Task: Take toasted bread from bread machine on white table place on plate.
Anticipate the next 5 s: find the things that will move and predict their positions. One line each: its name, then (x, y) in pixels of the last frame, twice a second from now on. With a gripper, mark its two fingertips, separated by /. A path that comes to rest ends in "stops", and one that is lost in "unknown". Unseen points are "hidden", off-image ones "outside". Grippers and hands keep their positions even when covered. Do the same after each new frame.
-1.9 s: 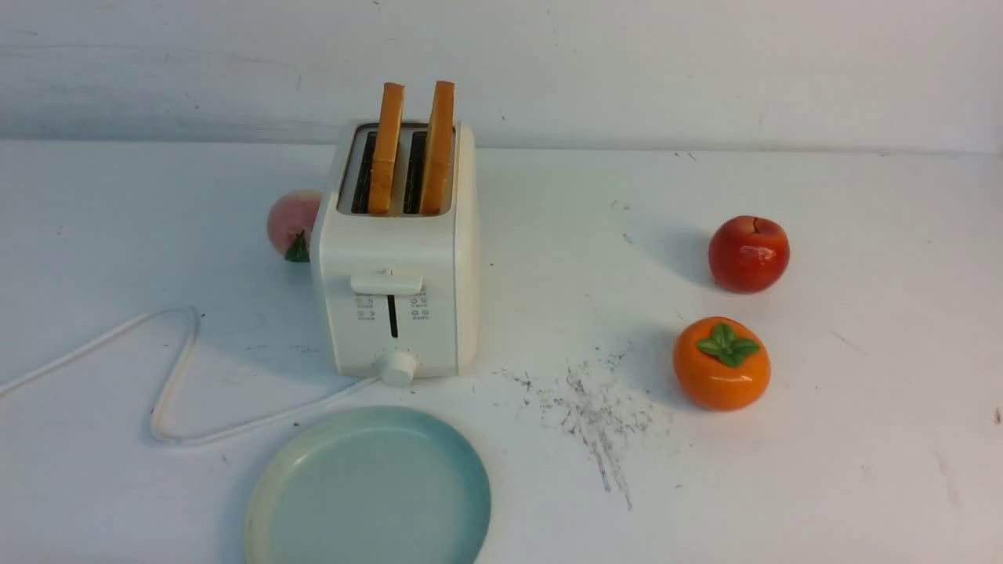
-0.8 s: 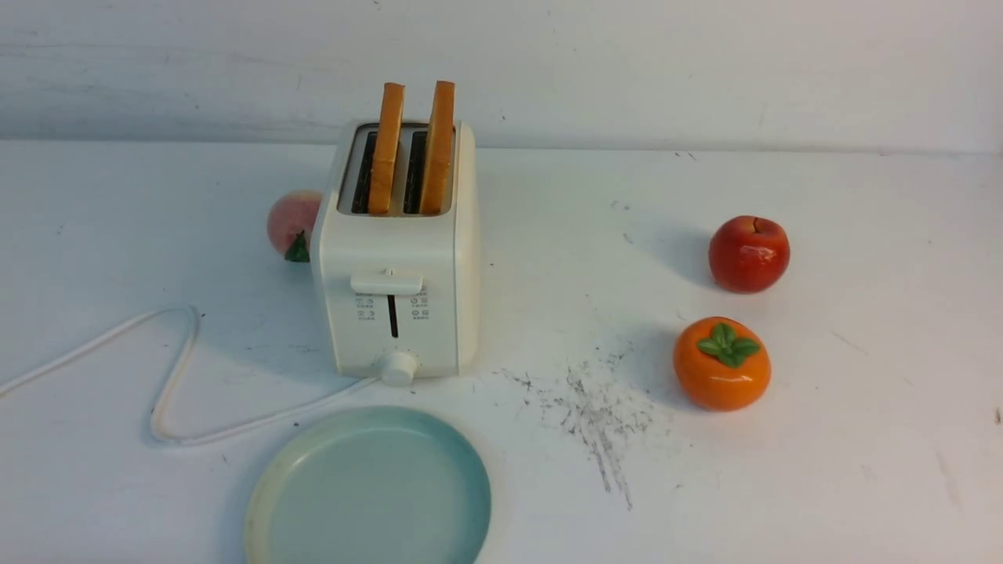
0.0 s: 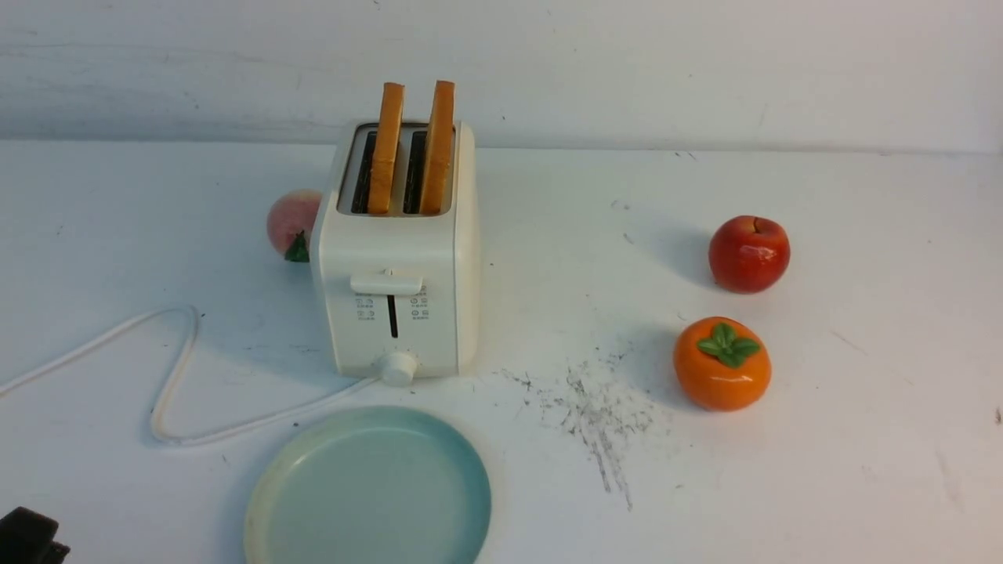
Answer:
toast slice: (386, 161) (386, 161) (386, 161) (386, 161) (383, 154) (371, 116) (314, 181) (375, 382) (409, 445) (409, 472) (400, 495)
light blue plate: (368, 504) (368, 504) (368, 504) (368, 504) (368, 504) (368, 504) (368, 504) (368, 504) (382, 497) (394, 490) (401, 486)
robot's left gripper: (22, 556)/(21, 531) outside (79, 300)/(79, 300) (301, 152)/(301, 152) (357, 141)/(412, 148) (368, 149)/(374, 151) (227, 76)/(235, 77) (346, 420)/(352, 419) (375, 454)/(381, 452) (364, 494)/(398, 484) outside
robot's right gripper: outside outside (994, 495)/outside (895, 535)/(925, 537) (895, 536)/(925, 537) (895, 536)/(925, 537) (894, 525)/(922, 525) (893, 516)/(922, 516) (890, 514)/(919, 513) (882, 513)/(910, 512) (880, 498)/(908, 497)

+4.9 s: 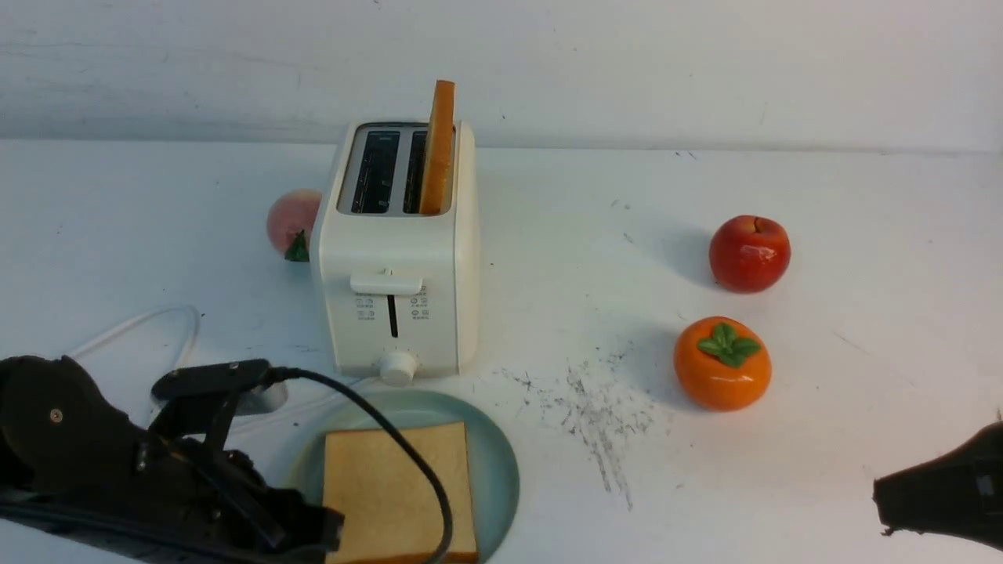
toast slice: (437, 161) (438, 161) (438, 161) (438, 159) (436, 148) (417, 202) (369, 468) (376, 487) (398, 488) stops
robot's left gripper: (294, 559)/(329, 559) (102, 457)/(102, 457) outside outside outside outside outside outside outside outside outside
robot's right gripper: (882, 507)/(909, 506) (844, 366)/(864, 365) (590, 238)/(599, 237) (425, 161)/(492, 167) (440, 117)/(453, 118) (447, 151)/(461, 150) (400, 428)/(409, 425) (410, 445)/(418, 441) (445, 442)/(482, 412) (693, 251)/(698, 248) outside

